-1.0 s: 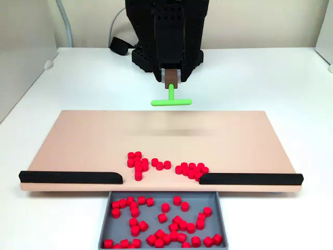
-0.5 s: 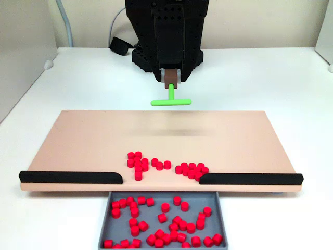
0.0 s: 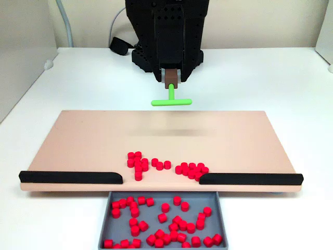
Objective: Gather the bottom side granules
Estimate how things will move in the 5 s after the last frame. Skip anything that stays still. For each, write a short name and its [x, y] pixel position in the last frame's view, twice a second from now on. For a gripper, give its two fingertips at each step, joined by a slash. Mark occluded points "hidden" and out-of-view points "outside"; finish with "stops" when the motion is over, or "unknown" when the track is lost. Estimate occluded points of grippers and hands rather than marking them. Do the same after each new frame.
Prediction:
green T-shaped pusher with brown handle: [171, 90] [172, 90] [172, 90] [171, 87] [166, 88] [144, 100] [137, 118] [138, 129] [139, 138] [141, 145] [146, 125]
cluster of red granules: [144, 164] [144, 164] [144, 164] [144, 164] [144, 164] [144, 164] [144, 164] [144, 164] [144, 166] [143, 171] [143, 172]
gripper: [163, 79]/[171, 79] [163, 79]/[171, 79] [163, 79]/[170, 79] [163, 79]/[170, 79] [163, 81]/[170, 81] [135, 90]/[142, 90] [129, 110]/[136, 110] [133, 125]/[140, 125] [136, 135]/[143, 135] [137, 144]/[145, 144] [140, 122]/[147, 122]

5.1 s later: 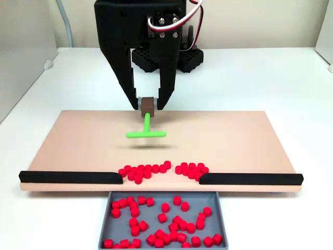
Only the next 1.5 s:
green T-shaped pusher with brown handle: [147, 119] [172, 96] [174, 96] [175, 96]
gripper: [140, 111]/[147, 111] [165, 87]/[173, 87] [166, 87]/[175, 87] [163, 87]/[172, 87]

